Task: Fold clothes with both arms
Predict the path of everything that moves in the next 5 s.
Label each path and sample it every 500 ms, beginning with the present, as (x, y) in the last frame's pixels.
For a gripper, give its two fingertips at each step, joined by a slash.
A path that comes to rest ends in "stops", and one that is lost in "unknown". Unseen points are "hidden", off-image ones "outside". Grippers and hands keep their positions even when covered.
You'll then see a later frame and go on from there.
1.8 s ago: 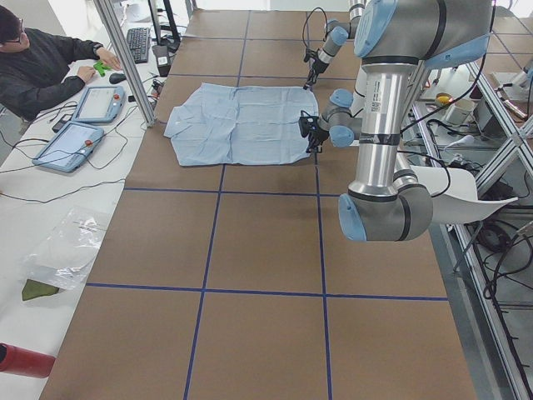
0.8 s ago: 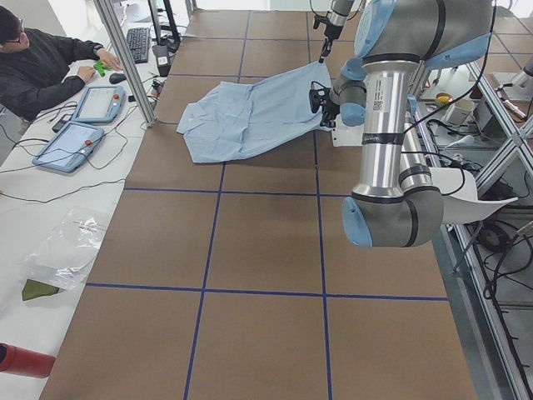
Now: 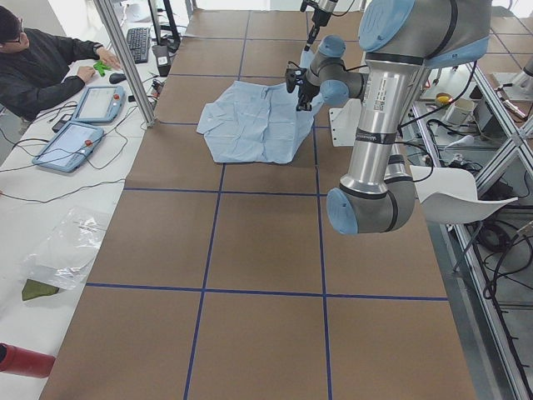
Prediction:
light blue shirt: (257, 122) (247, 123) (245, 124) stops
robot's left gripper: (298, 111)/(298, 111) (260, 112)/(260, 112) (241, 120)/(241, 120) (226, 139)/(226, 139) (220, 155)/(220, 155) (215, 150)/(215, 150) (215, 151)/(215, 151) (214, 150)/(214, 150) (211, 150)/(211, 150) (210, 152)/(210, 152) (216, 152)/(219, 144)
robot's right gripper: (306, 52)/(306, 52) (278, 57)/(278, 56) (256, 59)/(256, 59) (240, 73)/(240, 73) (235, 79)/(235, 79) (231, 75)/(232, 75) (232, 76)/(232, 76) (232, 76)/(232, 76) (231, 76)/(231, 74) (230, 76)/(231, 74) (230, 78)/(234, 69)

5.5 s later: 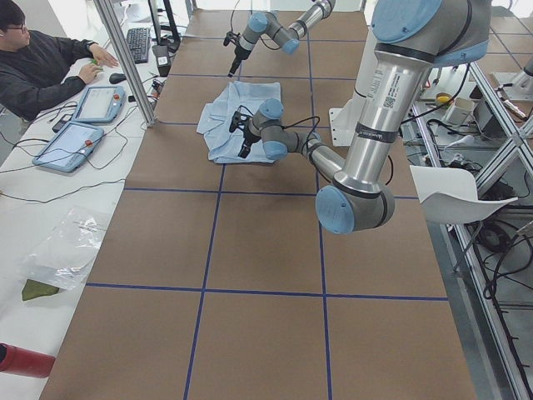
light blue shirt: (242, 124) (242, 124) (242, 124) (242, 124) (242, 124) (242, 124) (242, 124) (240, 126) (236, 131) (228, 139) (219, 142)
robot's left gripper: (240, 156)/(245, 139) (257, 161)/(260, 144) (263, 163)/(265, 148) (266, 161)/(267, 151) (270, 161)/(271, 152) (272, 162)/(273, 153) (274, 159)/(274, 156) (268, 160)/(268, 160) (236, 170)/(236, 169) (187, 176)/(187, 176) (159, 162)/(159, 162)

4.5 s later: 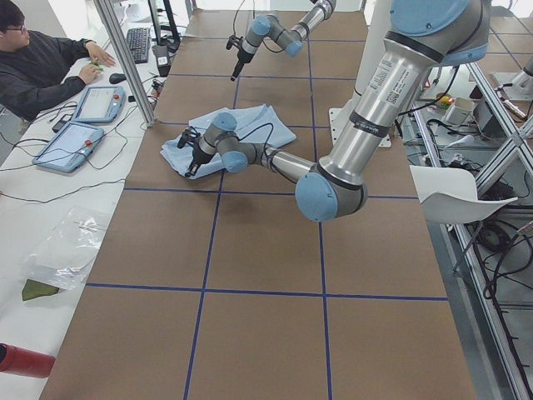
light blue shirt: (228, 139) (219, 142) (213, 145) stops
robot's left gripper: (187, 176)/(187, 176) (159, 162)/(159, 162) (159, 162)/(163, 157) (162, 164)/(172, 150) (163, 164)/(173, 150) (165, 167)/(175, 153) stops
robot's right gripper: (233, 82)/(237, 72) (237, 85)/(242, 76) (241, 92)/(246, 84) (250, 106)/(256, 96) (249, 121)/(251, 108) (251, 123)/(245, 109) (254, 126)/(247, 113) (255, 127)/(248, 116) (256, 128)/(249, 117) (256, 129)/(249, 119) (254, 128)/(250, 122)

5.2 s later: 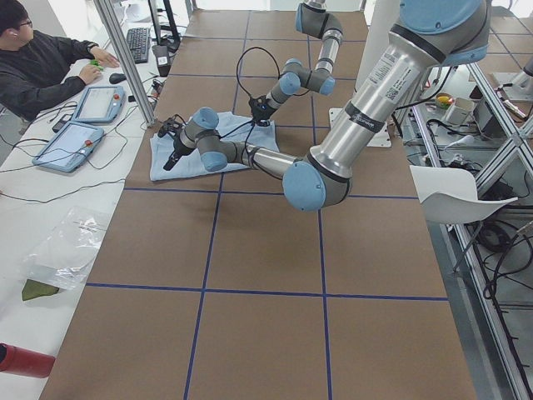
robot's left gripper: (166, 169)/(176, 155) (166, 169)/(176, 154) (167, 169)/(177, 154) (168, 169)/(178, 154) (168, 168)/(179, 153) (181, 163)/(191, 147) (206, 154)/(214, 135) (211, 152)/(219, 134) stops
robot's right gripper: (253, 127)/(250, 122) (251, 124)/(251, 124) (248, 118)/(248, 118) (253, 110)/(252, 109) (253, 112)/(248, 100) (254, 109)/(254, 98) (257, 108)/(267, 103) (265, 114)/(276, 110) (266, 122)/(275, 118) (266, 126)/(274, 123) (267, 126)/(272, 124)

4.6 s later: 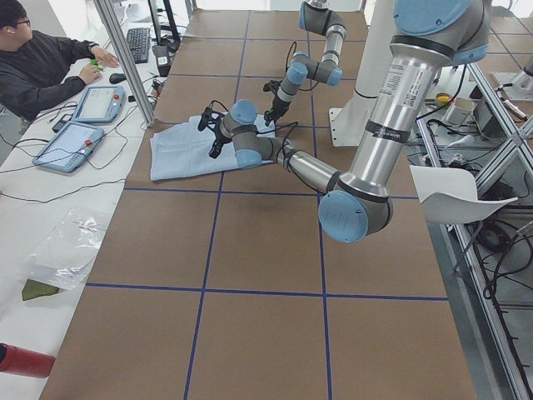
robot's left gripper: (211, 154)/(219, 135) (211, 154)/(219, 136) (211, 154)/(219, 136) (222, 152)/(229, 134) (248, 156)/(252, 137) (263, 160)/(263, 144) (270, 159)/(270, 149) (276, 159)/(275, 149) (279, 159)/(279, 149) stops

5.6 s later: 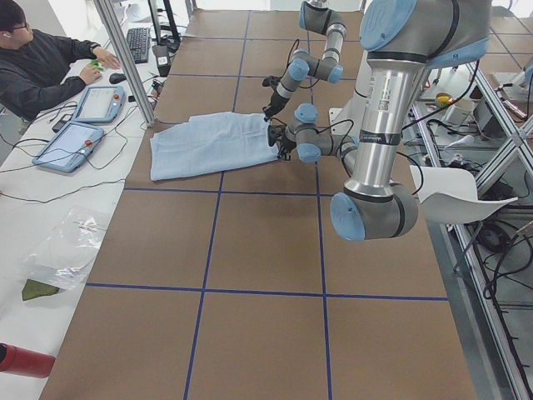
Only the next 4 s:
light blue shirt: (213, 147) (221, 142) (229, 137) (248, 130) (262, 125) (257, 127) (252, 130) (247, 132) (244, 131)
robot's left gripper: (279, 159)/(279, 155) (279, 151)/(279, 151) (283, 132)/(283, 132) (311, 109)/(311, 109) (319, 101)/(319, 101) (300, 100)/(300, 100) (267, 103)/(267, 103) (240, 120)/(240, 120) (224, 139)/(224, 139)
robot's right gripper: (266, 121)/(266, 121) (267, 119)/(267, 119) (286, 105)/(286, 105) (311, 88)/(311, 88) (310, 85)/(310, 85) (290, 84)/(290, 84) (261, 87)/(261, 87) (235, 102)/(235, 102) (225, 110)/(225, 109)

